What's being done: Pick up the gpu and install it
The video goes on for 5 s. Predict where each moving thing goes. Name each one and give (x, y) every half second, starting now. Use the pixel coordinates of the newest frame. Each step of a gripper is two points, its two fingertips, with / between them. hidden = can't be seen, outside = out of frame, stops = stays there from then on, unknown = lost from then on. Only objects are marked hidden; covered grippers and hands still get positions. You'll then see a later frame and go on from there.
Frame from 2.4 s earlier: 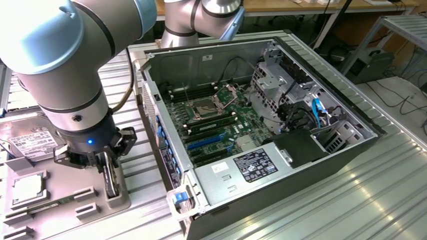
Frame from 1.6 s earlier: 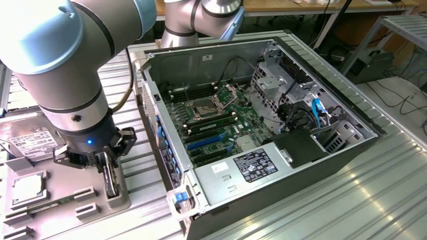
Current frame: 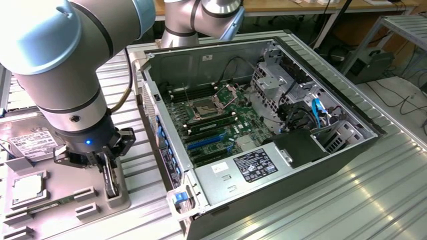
graphics card: (109, 169) (109, 169) (109, 168) (108, 167) (106, 164) (104, 161) (103, 158) (101, 155) (100, 152) (100, 151) (99, 149)
gripper: (113, 165)/(104, 168) (113, 165)/(104, 168) (113, 164)/(104, 167) (112, 162)/(102, 165) (110, 157)/(100, 160) (109, 154)/(99, 157) (108, 151)/(98, 154) (107, 148)/(96, 151) (105, 145)/(95, 148) stops

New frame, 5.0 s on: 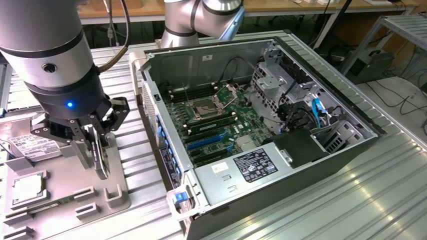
graphics card: (99, 149) (98, 147) (96, 144) (95, 141) (94, 138) (92, 134) (91, 130) (88, 124) (81, 107) (73, 90) (70, 77)
gripper: (104, 142)/(93, 145) (103, 140)/(92, 143) (102, 138)/(91, 141) (101, 135)/(90, 138) (99, 130)/(88, 133) (98, 127)/(86, 130) (97, 123)/(85, 126) (95, 120)/(83, 123) (93, 114)/(80, 117) (84, 93)/(70, 95) (73, 63)/(56, 66)

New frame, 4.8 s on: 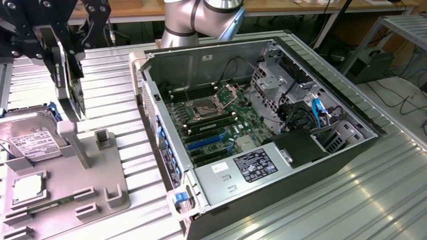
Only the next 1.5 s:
graphics card: (69, 79) (73, 75) (97, 69) (136, 63)
gripper: (76, 72)/(60, 75) (75, 69)/(59, 72) (125, 63)/(111, 65) (140, 61)/(127, 63)

